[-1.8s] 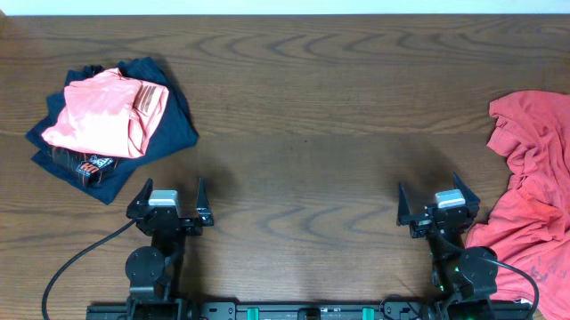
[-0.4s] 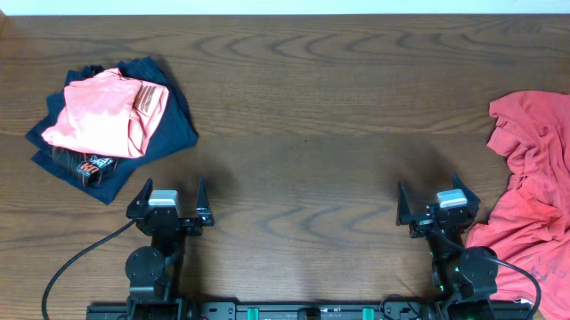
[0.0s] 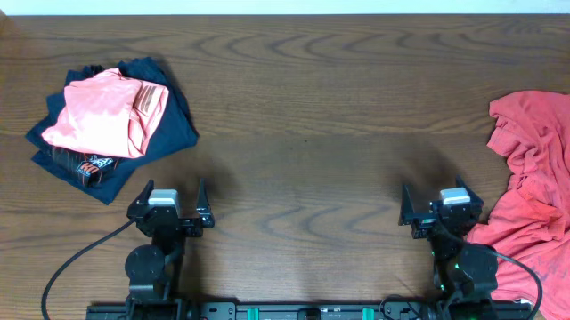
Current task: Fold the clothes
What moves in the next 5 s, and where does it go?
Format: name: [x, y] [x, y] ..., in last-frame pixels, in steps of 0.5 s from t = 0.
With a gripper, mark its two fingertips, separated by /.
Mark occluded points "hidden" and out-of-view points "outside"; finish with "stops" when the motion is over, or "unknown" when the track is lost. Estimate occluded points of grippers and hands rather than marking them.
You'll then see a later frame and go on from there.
red T-shirt: [537, 197] [537, 197] [537, 197] [531, 197] [492, 186] [455, 174] [425, 164] [424, 164] [379, 145] [310, 119] [304, 117]
robot's left gripper: [154, 181]/[202, 181] [155, 179]/[202, 178] [158, 179]/[204, 176] [159, 181]/[206, 176] [160, 165]/[205, 161] [182, 157]/[224, 155] [255, 169]/[290, 175] [303, 170]/[313, 173] [260, 109]/[261, 109] [187, 104]/[225, 93] [250, 195]/[291, 193]
robot's right gripper: [404, 184]/[454, 178] [415, 189]/[463, 189] [454, 202]/[495, 223] [488, 223]/[488, 223] [361, 152]/[361, 152] [314, 153]/[350, 146] [419, 159]/[462, 174] [435, 166]/[479, 183] [435, 168]/[478, 186] [433, 170]/[477, 188] [430, 173]/[474, 190]

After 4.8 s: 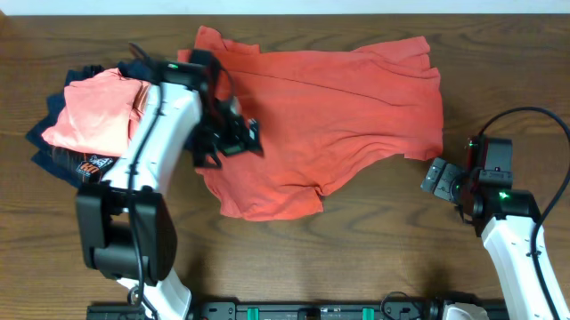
robot's left gripper: [225, 167]/[264, 158] [260, 230]/[302, 230] [276, 212]/[279, 212] [250, 217]/[251, 217] [250, 215]/[252, 214] [249, 211]/[250, 211] stops
robot's right gripper: [431, 173]/[475, 190] [430, 174]/[474, 191] [430, 175]/[474, 192] [422, 185]/[462, 200] [388, 170]/[419, 178] [426, 166]/[429, 167] [493, 164]/[512, 171] [435, 178]/[461, 188] [425, 161]/[451, 171] [420, 160]/[434, 163] [462, 167]/[462, 167]

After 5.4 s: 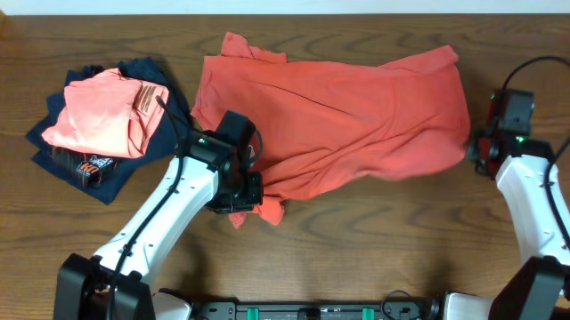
red T-shirt: [322, 123] [323, 124] [323, 124] [326, 128] [340, 139] [354, 148] [354, 148] [354, 148] [354, 148] [349, 142] [345, 148]
robot's left gripper: [250, 207]/[251, 206] [250, 206]/[251, 206] [250, 205]/[251, 205] [250, 205]/[251, 205] [240, 210]/[264, 208] [253, 244]/[281, 242] [273, 250]/[299, 246] [291, 248]/[314, 246] [296, 248]/[297, 248] [267, 210]/[268, 210] [263, 214]/[264, 214]
robot's right gripper: [488, 152]/[505, 156] [449, 175]/[472, 183] [440, 172]/[460, 185] [453, 171]/[453, 171] [524, 203]/[524, 203] [531, 202]/[531, 202] [531, 202]/[531, 202] [531, 202]/[531, 202] [529, 205]/[529, 205] [549, 209]/[549, 209] [554, 200]/[554, 200]

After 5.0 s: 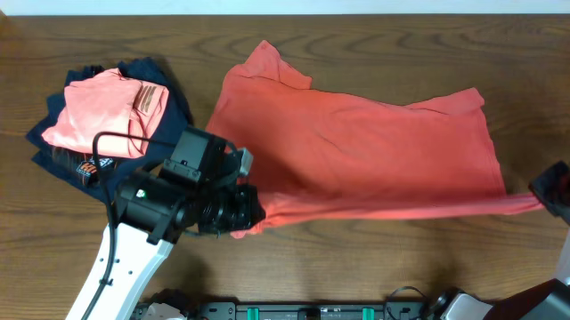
red T-shirt: [345, 148] [346, 145] [346, 145] [346, 145] [343, 147] [335, 154] [337, 155] [340, 157] [342, 157] [345, 159] [352, 162]
robot's left gripper: [263, 214]/[264, 214] [265, 179]/[266, 178] [241, 162]/[263, 156] [233, 203]/[259, 197] [236, 221]/[237, 221] [187, 213]/[195, 209] [213, 193]/[227, 187] [220, 191]/[231, 188] [208, 175]/[209, 174] [218, 179]/[238, 173] [227, 173]/[245, 170]
robot's right gripper: [554, 200]/[554, 200] [526, 162]/[526, 162] [497, 140]/[510, 150] [483, 174]/[490, 179] [486, 187]/[486, 187] [492, 195]/[492, 195] [494, 197]/[494, 197] [494, 197]/[494, 197] [494, 197]/[494, 197] [494, 197]/[494, 197] [500, 201]/[502, 203]

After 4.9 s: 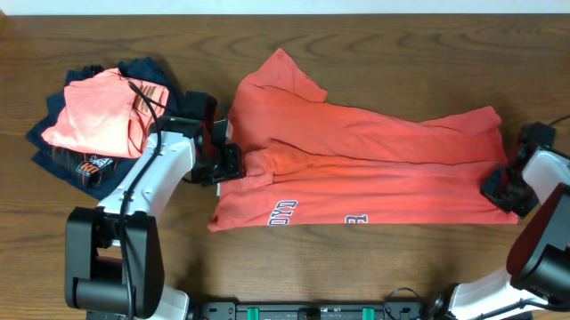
red T-shirt: [352, 162] [352, 162] [352, 162] [352, 162] [352, 162] [353, 163] [353, 164] [353, 164] [356, 171] [362, 184] [365, 193]
robot's left gripper: [227, 177]/[245, 174] [218, 100]/[245, 100] [230, 69]/[258, 74] [242, 76]/[262, 81] [258, 82]/[259, 82] [256, 84]/[257, 84] [256, 87]/[257, 87] [256, 88]/[257, 88] [253, 100]/[254, 100] [242, 137]/[243, 137] [239, 181]/[240, 181]
robot's right gripper: [502, 207]/[503, 207] [505, 134]/[522, 145] [493, 145]/[513, 158] [491, 148]/[512, 161] [495, 150]/[507, 158] [482, 120]/[499, 130] [491, 115]/[497, 119] [492, 119]/[492, 119] [510, 126]/[510, 126] [547, 160]/[547, 160] [541, 189]/[542, 189]

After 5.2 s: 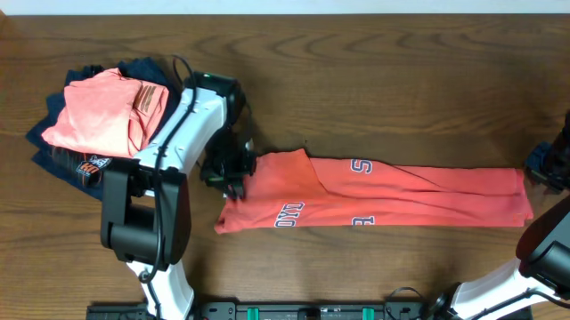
red T-shirt: [365, 194] [365, 194] [365, 194] [366, 194] [370, 195] [370, 196] [349, 195] [336, 194] [336, 194] [331, 196] [313, 204]
robot's left gripper: [239, 200]/[243, 200] [235, 198]/[252, 197] [238, 189]/[255, 189] [238, 189]/[255, 188] [239, 187]/[256, 187] [229, 175]/[246, 173] stops
robot's right gripper: [539, 187]/[547, 192] [531, 184]/[550, 195] [498, 193]/[530, 208] [501, 196]/[533, 212] [515, 202]/[515, 202] [525, 196]/[525, 196] [441, 177]/[441, 177] [380, 177]/[397, 178] [390, 174]/[409, 176] [388, 181]/[404, 184] [347, 205]/[355, 204]

